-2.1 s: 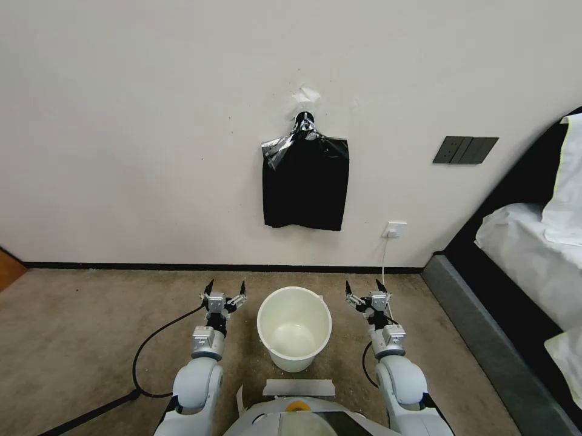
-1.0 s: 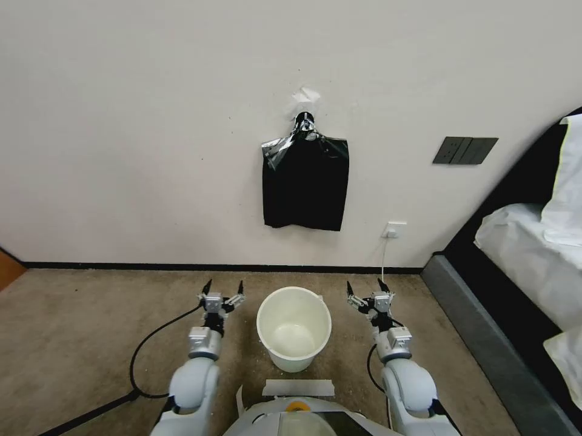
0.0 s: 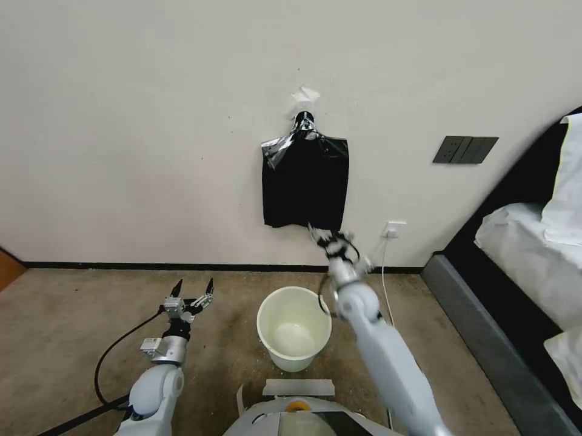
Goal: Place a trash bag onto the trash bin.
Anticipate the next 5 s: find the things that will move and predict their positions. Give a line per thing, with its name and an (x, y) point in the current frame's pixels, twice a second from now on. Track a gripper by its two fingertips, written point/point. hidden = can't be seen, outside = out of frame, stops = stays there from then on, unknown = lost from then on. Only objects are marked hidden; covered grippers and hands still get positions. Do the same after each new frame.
robot's left gripper: (182, 282)/(211, 280) (175, 289)/(205, 286) (172, 290)/(202, 286) (173, 293)/(203, 289) (173, 294)/(203, 290) (175, 295)/(205, 290) (178, 287)/(207, 284) (207, 220)/(232, 227) (280, 168)/(303, 174) (276, 171)/(298, 182) (281, 165)/(292, 171)
robot's right gripper: (327, 218)/(306, 210) (318, 140)/(298, 119) (313, 136)/(298, 122) (308, 133)/(304, 130) (306, 136)/(306, 136) (308, 180)/(308, 180) (307, 204)/(306, 204) (290, 212)/(290, 212) (288, 210)/(288, 210) stops

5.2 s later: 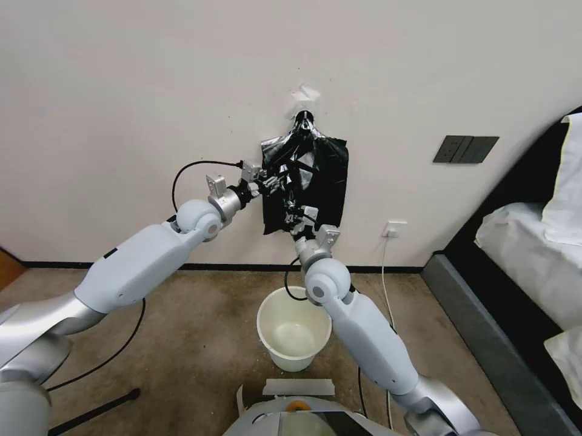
black trash bag: (302, 183) (302, 183) (302, 183) (302, 183) (302, 183) (301, 186) (298, 202) (294, 223) (286, 260) (287, 290) (293, 293)
robot's left gripper: (281, 169)/(287, 172) (281, 171)/(281, 171) (278, 172)/(278, 172) (278, 172)/(278, 172) (276, 173)/(276, 173) (276, 173)/(276, 173) (274, 185)/(274, 185) (266, 196)/(266, 196) (261, 220)/(262, 220) (268, 245)/(269, 245) (281, 235)/(281, 235)
robot's right gripper: (286, 206)/(286, 206) (305, 195)/(295, 194) (320, 164)/(293, 187) (311, 159)/(290, 182) (304, 161)/(295, 170) (301, 164)/(301, 165) (310, 186)/(310, 186) (330, 204)/(330, 204) (341, 252)/(340, 252) (334, 256)/(334, 256) (332, 257)/(332, 257)

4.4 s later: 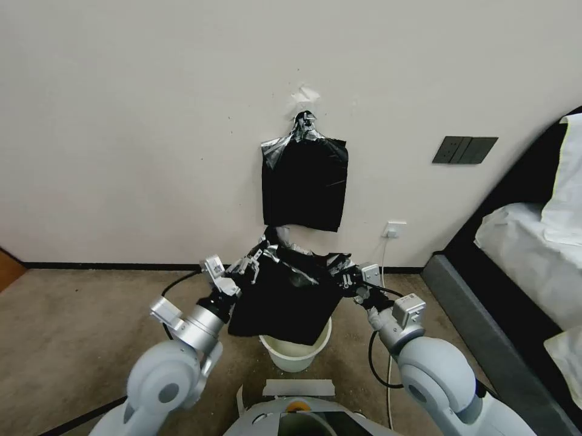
black trash bag: (286, 290) (292, 292) (298, 295) (305, 297) (298, 312) (295, 328) (297, 342) (292, 345) (293, 346) (294, 351) (296, 355)
robot's left gripper: (267, 243)/(267, 243) (279, 235)/(279, 235) (283, 249)/(283, 249) (273, 263)/(273, 263) (269, 295)/(269, 295) (255, 323)/(255, 323) (254, 345)/(254, 345) (250, 348)/(250, 348) (251, 343)/(251, 343) (248, 342)/(258, 342) (234, 337)/(258, 349)
robot's right gripper: (336, 258)/(335, 258) (332, 257)/(332, 257) (330, 261)/(330, 261) (317, 275)/(316, 275) (316, 297)/(316, 298) (330, 329)/(330, 329) (330, 345)/(330, 345) (327, 350)/(327, 350) (331, 348)/(331, 348) (335, 349)/(324, 353) (344, 343)/(318, 356)

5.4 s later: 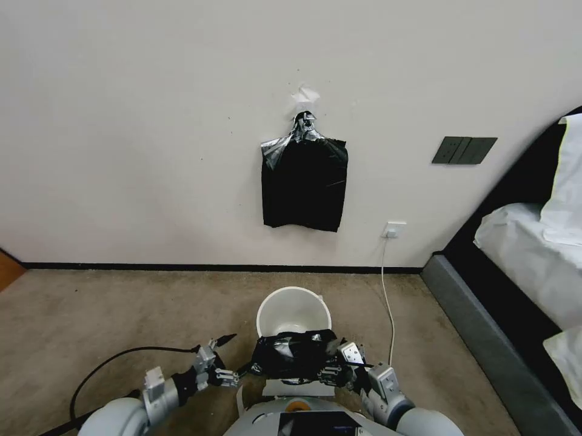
black trash bag: (298, 358) (299, 358) (300, 359) (300, 359) (300, 358) (301, 357) (274, 358) (248, 328) (253, 335) (254, 350) (256, 349)
white trash bin: (294, 329) (294, 329) (294, 329) (294, 329) (294, 328) (295, 328) (276, 325) (278, 312) (286, 326) (285, 333) (286, 334)
robot's left gripper: (235, 336)/(254, 361) (222, 322)/(238, 347) (232, 320)/(249, 345) (181, 288)/(210, 293) (184, 306)/(213, 306) (191, 310)/(219, 311) (193, 311)/(221, 312) (192, 308)/(219, 308) (190, 304)/(217, 304) stops
robot's right gripper: (341, 340)/(313, 357) (344, 336)/(315, 354) (338, 325)/(308, 342) (308, 284)/(292, 310) (299, 282)/(290, 303) (296, 292)/(293, 302) (293, 293)/(291, 295) (310, 305)/(310, 305) (317, 323)/(317, 323) (320, 320)/(311, 316) (313, 294)/(288, 300)

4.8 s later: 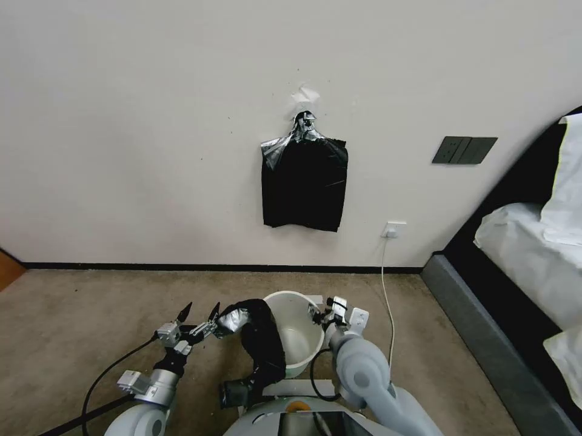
black trash bag: (256, 349) (256, 349) (256, 349) (256, 348) (255, 342) (254, 334) (255, 333) (256, 332) (254, 335) (252, 338) (250, 341)
white trash bin: (286, 334) (286, 334) (286, 334) (286, 334) (286, 334) (286, 334) (286, 334) (286, 334) (279, 338) (272, 342) (266, 346)
robot's left gripper: (192, 305)/(219, 304) (189, 303)/(216, 302) (191, 307)/(218, 305) (196, 310)/(222, 308) (222, 327)/(246, 334) (226, 334)/(250, 338) (232, 331)/(255, 331) (243, 327)/(263, 327) (252, 329)/(265, 329) (246, 343)/(251, 343) (242, 334)/(244, 334)
robot's right gripper: (326, 300)/(307, 296) (278, 317)/(252, 336) (263, 324)/(239, 337) (256, 327)/(247, 331) (251, 316)/(251, 316) (256, 315)/(256, 315) (258, 313)/(258, 313) (257, 316)/(257, 316) (256, 318)/(256, 318) (255, 317)/(255, 317) (253, 311)/(253, 311)

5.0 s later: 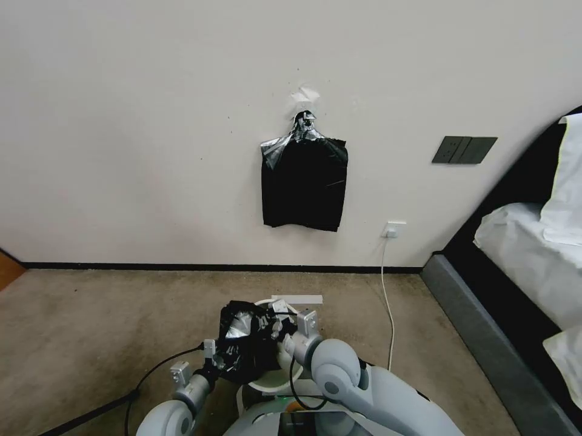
black trash bag: (250, 341) (251, 323) (252, 305) (247, 291) (242, 287) (244, 287) (250, 288) (256, 289) (256, 291) (251, 291) (250, 297)
white trash bin: (266, 346) (262, 336) (258, 326) (248, 307) (241, 296) (242, 295) (246, 296) stops
robot's left gripper: (242, 334)/(244, 334) (226, 321)/(228, 321) (225, 305)/(227, 305) (207, 290)/(208, 289) (205, 289)/(207, 288) (204, 290)/(206, 289) (217, 288)/(219, 287) (219, 287)/(221, 287) (219, 286)/(220, 285) stops
robot's right gripper: (253, 311)/(253, 311) (272, 269)/(272, 269) (292, 279)/(292, 279) (298, 293)/(298, 294) (302, 295)/(292, 300) (325, 275)/(302, 296) (283, 284)/(271, 321) (271, 297)/(259, 327) (266, 308)/(261, 320) (260, 316)/(260, 317) (249, 345)/(249, 346)

